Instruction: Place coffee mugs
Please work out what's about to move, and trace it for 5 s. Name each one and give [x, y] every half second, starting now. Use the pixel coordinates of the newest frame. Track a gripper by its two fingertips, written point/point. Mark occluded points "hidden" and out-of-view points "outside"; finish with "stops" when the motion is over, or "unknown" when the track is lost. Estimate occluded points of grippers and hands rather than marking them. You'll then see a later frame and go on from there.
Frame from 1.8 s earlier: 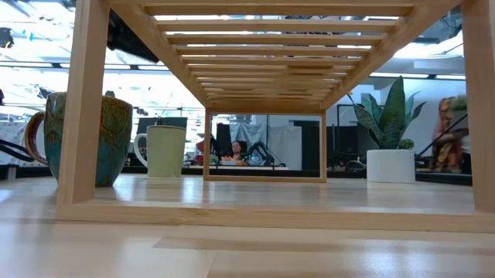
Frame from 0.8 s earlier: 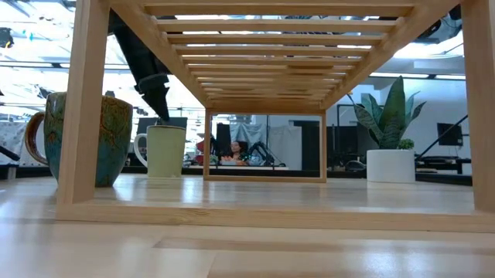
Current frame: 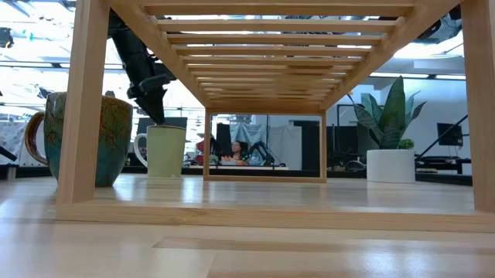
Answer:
pale green mug: [162, 151] [158, 151] [151, 108] [143, 64] [158, 28] [200, 13] [224, 17] [230, 20] [237, 23] [249, 27] [259, 29]
robot's left gripper: [160, 121]/[163, 121] [159, 140]/[161, 141] [153, 145]/[154, 146] [163, 87]/[163, 87] [151, 4]/[151, 4] outside [216, 2]/[216, 2] [217, 3]/[215, 2] [217, 3]/[215, 2] [229, 3]/outside [234, 5]/[228, 2]

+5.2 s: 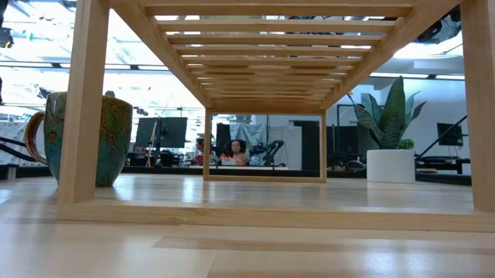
teal and brown glazed mug: [84, 139] [84, 139] [84, 139] [84, 139] [84, 139] [84, 139] [83, 139] [81, 139] [68, 95] [128, 27] [192, 0]
robot's left gripper: [233, 3]/outside outside outside outside outside [133, 40]/[123, 32] [103, 95]/[91, 88] [97, 128]/[86, 128] [68, 92]/[66, 91] outside outside

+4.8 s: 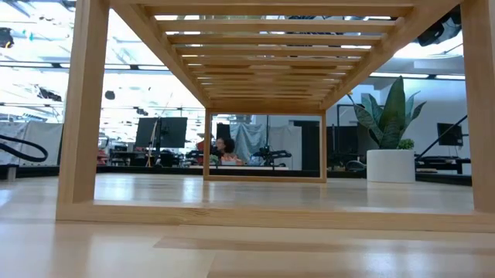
teal and brown glazed mug: [176, 0] [217, 0] [215, 3] stops
robot's right gripper: [389, 33]/[380, 45] [390, 39]/[382, 50] [390, 39]/[382, 50] [390, 39]/[382, 50] [390, 39]/[382, 50] [390, 39]/[382, 50] [395, 38]/[385, 49] [384, 24]/[376, 39] outside outside outside

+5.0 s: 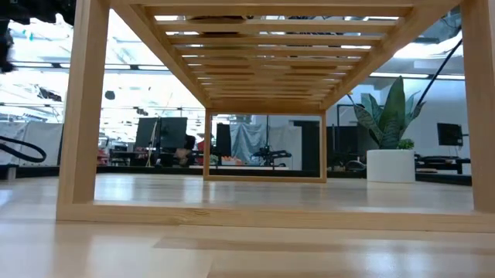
pale green mug: [259, 29] [259, 29] [259, 29] [331, 9] stops
robot's left gripper: outside outside outside outside outside outside outside outside outside [144, 9]/[143, 9] [135, 69]/[135, 69]
robot's right gripper: outside outside outside [354, 11]/[353, 14] [339, 4]/[337, 14] outside outside outside [411, 14]/[409, 22] [396, 12]/[393, 20] [406, 15]/[403, 23]

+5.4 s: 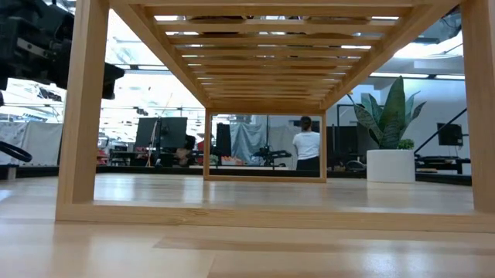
robot's right gripper: [408, 14]/[404, 22] [408, 14]/[405, 23] [410, 18]/[406, 26] [427, 48]/[427, 49] [399, 55]/[399, 55] [396, 77]/[396, 77] [404, 89]/[403, 90] stops

